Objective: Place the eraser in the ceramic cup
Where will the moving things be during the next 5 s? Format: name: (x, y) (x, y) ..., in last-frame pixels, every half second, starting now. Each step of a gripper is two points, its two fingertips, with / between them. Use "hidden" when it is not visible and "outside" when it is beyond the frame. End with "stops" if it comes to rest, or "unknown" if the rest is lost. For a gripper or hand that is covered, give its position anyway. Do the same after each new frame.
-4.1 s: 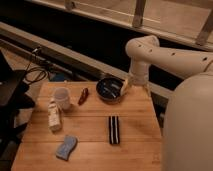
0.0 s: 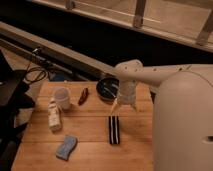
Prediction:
black and white striped eraser: (114, 130) (114, 130) (114, 130) (112, 126) (109, 121) (106, 117) (104, 113) (101, 108) (98, 104) (96, 100) (93, 95)
robot's right gripper: (114, 114)/(137, 114) (112, 114)/(135, 114) (111, 116)/(133, 115) (105, 119)/(127, 117) (102, 126)/(123, 124) (108, 129)/(129, 128) (112, 129)/(125, 129) (114, 126)/(119, 126) (109, 113)/(113, 113) (99, 105)/(103, 104) (91, 95)/(96, 94)

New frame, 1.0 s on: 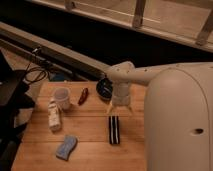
black and white striped eraser: (114, 130) (112, 126) (109, 121) (106, 117) (104, 113) (101, 108) (98, 104) (96, 100) (93, 95) (85, 86) (77, 83)
robot's right gripper: (111, 116)/(133, 115) (105, 119)/(127, 117) (102, 126)/(123, 124) (108, 129)/(129, 128) (112, 129)/(125, 129) (114, 126)/(119, 126) (109, 113)/(113, 113) (99, 105)/(103, 104) (91, 95)/(96, 94) (83, 87)/(87, 86) (76, 82)/(80, 81)

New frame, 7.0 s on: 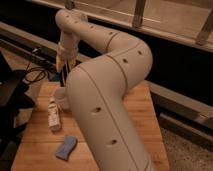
black and white striped eraser: (65, 74) (64, 77) (59, 75) (55, 78) (53, 82) (56, 84) (58, 83) (58, 82) (61, 84) (62, 87) (61, 89)
robot's right gripper: (65, 73)/(69, 72) (63, 74)/(68, 74) (59, 72)/(64, 72) (54, 74)/(59, 73) (50, 78)/(55, 77) (54, 82)/(59, 81) (59, 79)/(64, 79) (55, 79)/(59, 78) (61, 79)/(66, 78) (62, 81)/(66, 81) (55, 86)/(66, 85)

